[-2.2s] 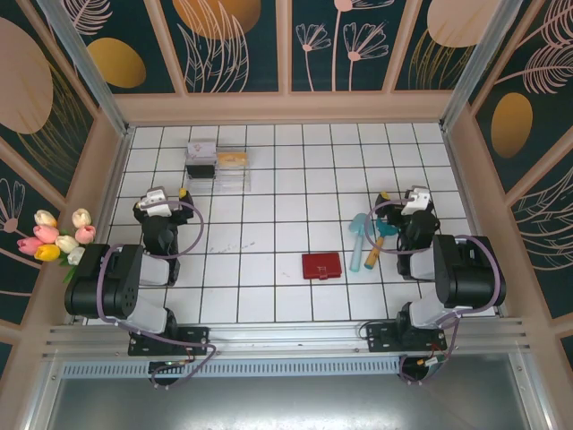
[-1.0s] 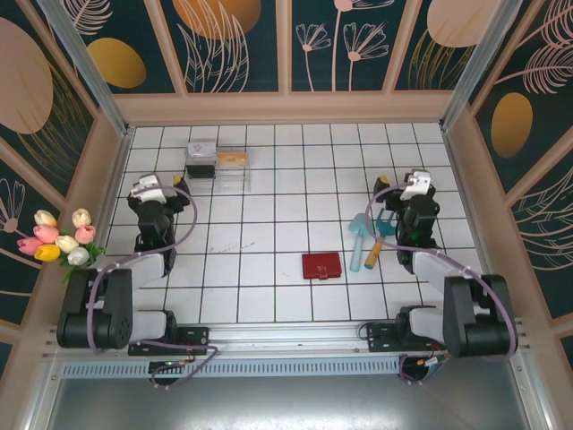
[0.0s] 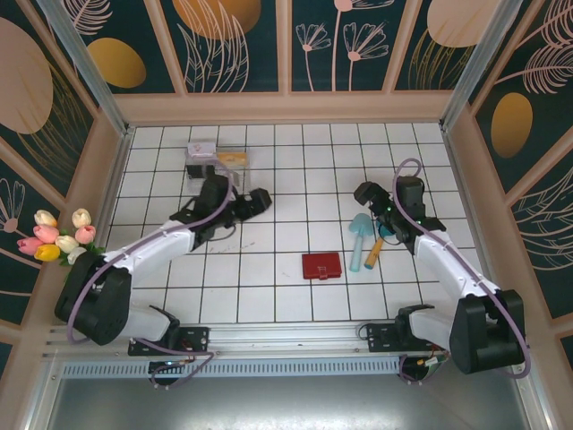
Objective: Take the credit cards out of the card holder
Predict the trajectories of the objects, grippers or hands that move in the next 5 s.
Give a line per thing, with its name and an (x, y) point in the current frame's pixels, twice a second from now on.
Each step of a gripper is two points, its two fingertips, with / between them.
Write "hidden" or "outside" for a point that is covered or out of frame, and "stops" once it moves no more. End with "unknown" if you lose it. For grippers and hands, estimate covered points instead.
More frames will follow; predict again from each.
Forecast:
red card holder: (321, 266) (321, 266) (321, 266) (321, 266) (321, 266) (320, 264) (316, 219) (308, 198) (304, 198) (298, 209) (292, 209)
robot's left gripper: (247, 211)/(269, 200) (290, 257)/(302, 253) (298, 268)/(305, 265) (303, 268)/(307, 267) (303, 270)/(307, 268) (300, 268)/(304, 266) (273, 226)/(291, 215) (287, 209)/(295, 195) (294, 197)/(296, 193) (288, 211)/(289, 208) (285, 208)/(287, 204)
robot's right gripper: (360, 193)/(383, 210) (357, 199)/(379, 217) (338, 219)/(356, 230) (328, 250)/(343, 258) (327, 260)/(339, 266) (332, 260)/(333, 260) (330, 217)/(330, 217) (324, 197)/(324, 198) (320, 199)/(321, 200) (310, 194)/(331, 195) (295, 220)/(309, 199)

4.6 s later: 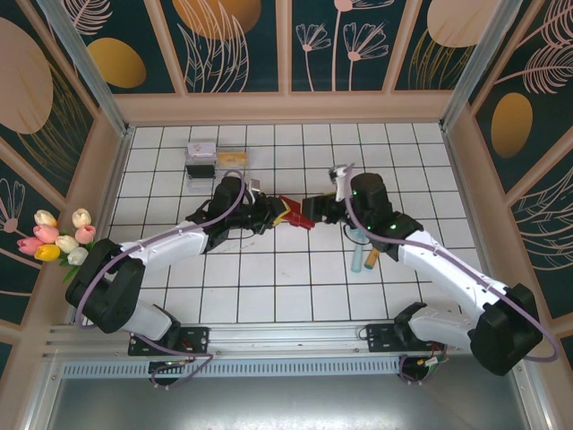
red card holder: (296, 212) (291, 209) (291, 208) (287, 219) (284, 230) (281, 239) (281, 240) stops
robot's left gripper: (287, 212)/(288, 209) (286, 209)/(287, 206) (287, 209)/(289, 205) (266, 198)/(273, 180) (240, 220)/(254, 198) (230, 230)/(245, 210) (241, 236)/(254, 224) (253, 244)/(262, 236) (266, 246)/(273, 241) (266, 249)/(273, 245) (270, 251)/(273, 249)
robot's right gripper: (303, 202)/(323, 195) (293, 225)/(306, 205) (297, 218)/(302, 208) (303, 217)/(306, 212) (288, 221)/(293, 219) (282, 238)/(296, 241) (285, 228)/(300, 229) (283, 233)/(295, 235) (285, 235)/(295, 236) (286, 238)/(296, 240) (286, 239)/(296, 241)

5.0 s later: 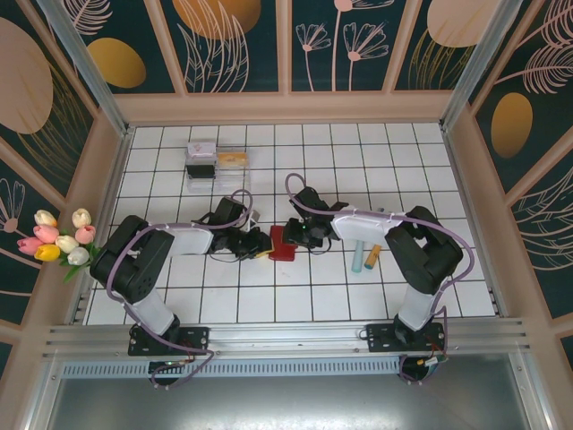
red card holder: (282, 244) (285, 239) (285, 238) (284, 237) (283, 236) (283, 236) (284, 236) (284, 235) (282, 233) (283, 233) (289, 234)
robot's left gripper: (271, 251)/(273, 249) (273, 246)/(274, 245) (274, 244)/(274, 244) (274, 243)/(274, 243) (272, 243)/(273, 242) (272, 243)/(273, 243) (265, 242)/(273, 239) (242, 227)/(267, 217) (239, 229)/(262, 219) (260, 232)/(270, 227) (271, 234)/(280, 229)
robot's right gripper: (286, 239)/(296, 241) (285, 235)/(297, 237) (284, 237)/(295, 238) (287, 237)/(297, 238) (307, 234)/(317, 236) (299, 232)/(307, 233) (303, 233)/(305, 233) (297, 216)/(298, 217) (291, 214)/(292, 214) (315, 224)/(316, 224) (322, 234)/(323, 235)

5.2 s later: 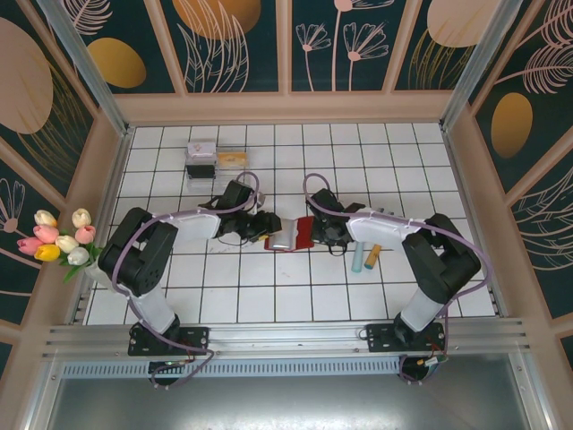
robot's left gripper: (272, 234)/(281, 229) (274, 234)/(284, 229) (289, 236)/(297, 232) (300, 240)/(306, 237) (299, 241)/(301, 240) (293, 224)/(293, 224) (269, 232)/(271, 231) (272, 241)/(274, 240) (273, 238)/(274, 238) (276, 235)/(277, 235) (277, 235)/(278, 235)
robot's right gripper: (322, 236)/(323, 236) (322, 236)/(323, 236) (320, 225)/(327, 227) (326, 212)/(334, 216) (306, 221)/(310, 223) (307, 228)/(310, 229) (303, 227)/(306, 228) (294, 229)/(297, 230) stops

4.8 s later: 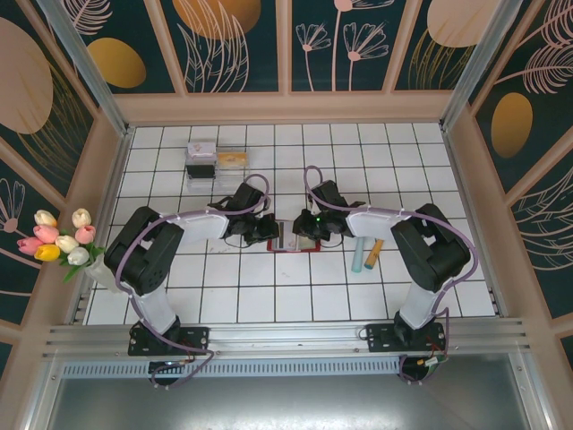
pale pink credit card with black stripe: (286, 236) (287, 236) (287, 236) (288, 236) (289, 236) (290, 236) (292, 236) (293, 236) (296, 235) (305, 232) (307, 214)
robot's left gripper: (277, 235)/(278, 235) (277, 235)/(278, 235) (277, 236)/(278, 235) (277, 236)/(278, 235) (277, 236)/(278, 235) (277, 236)/(278, 236) (277, 236)/(278, 236) (277, 236)/(278, 236) (277, 236)/(278, 236) (276, 235)/(279, 235) (269, 210)/(282, 208)
robot's right gripper: (295, 230)/(298, 231) (296, 233)/(298, 233) (295, 233)/(298, 234) (296, 234)/(297, 234) (302, 238)/(304, 238) (302, 235)/(306, 236) (297, 234)/(301, 235) (296, 235)/(298, 235) (303, 235)/(304, 235) (313, 233)/(313, 233) (315, 212)/(315, 213)

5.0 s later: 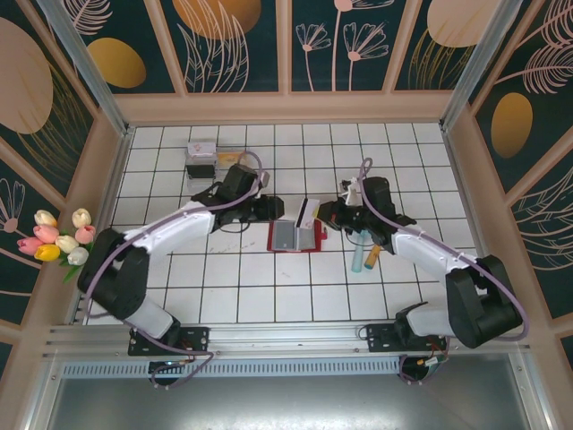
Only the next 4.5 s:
pale pink credit card with black stripe: (307, 214) (307, 192) (305, 202) (305, 205) (305, 207) (305, 206) (281, 184) (241, 159) (197, 142) (201, 135)
robot's left gripper: (269, 211)/(282, 209) (257, 187)/(284, 194) (278, 181)/(296, 200) (293, 198)/(302, 220) (298, 209)/(301, 222) (302, 211)/(302, 211) (294, 198)/(294, 198) (239, 163)/(239, 163) (196, 142)/(196, 142) (194, 134)/(195, 134)
robot's right gripper: (314, 213)/(315, 213) (317, 192)/(317, 193) (312, 202)/(313, 203) (312, 206)/(312, 207) (312, 206)/(312, 207) (311, 206)/(311, 207) (321, 179)/(331, 206) (335, 179)/(346, 207) (324, 176)/(343, 194) (316, 156)/(337, 169)

